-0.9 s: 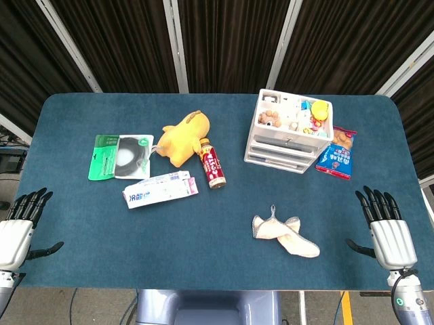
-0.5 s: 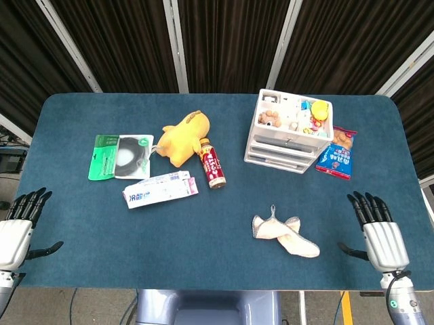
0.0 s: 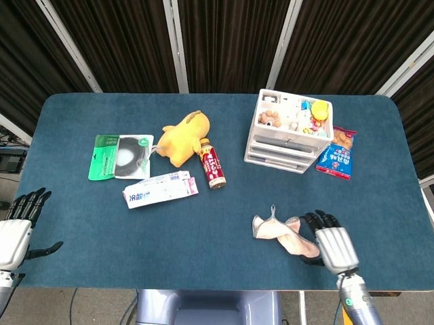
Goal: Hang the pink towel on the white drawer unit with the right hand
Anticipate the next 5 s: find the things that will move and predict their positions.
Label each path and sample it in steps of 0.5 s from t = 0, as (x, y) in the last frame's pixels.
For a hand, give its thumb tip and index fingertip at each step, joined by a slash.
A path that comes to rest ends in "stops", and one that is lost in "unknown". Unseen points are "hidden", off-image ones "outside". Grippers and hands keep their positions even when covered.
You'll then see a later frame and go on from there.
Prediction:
pink towel: (285, 234) (285, 235) (283, 236) (282, 220) (285, 198) (282, 183) (278, 173) (279, 171) (281, 172) stops
right robot hand: (300, 257)/(301, 217) (291, 254)/(292, 222) (284, 249)/(285, 227) (286, 233)/(286, 214) (293, 212)/(293, 193) (288, 195)/(289, 176) (283, 185)/(284, 167) (283, 182)/(285, 163) (285, 182)/(287, 164) stops

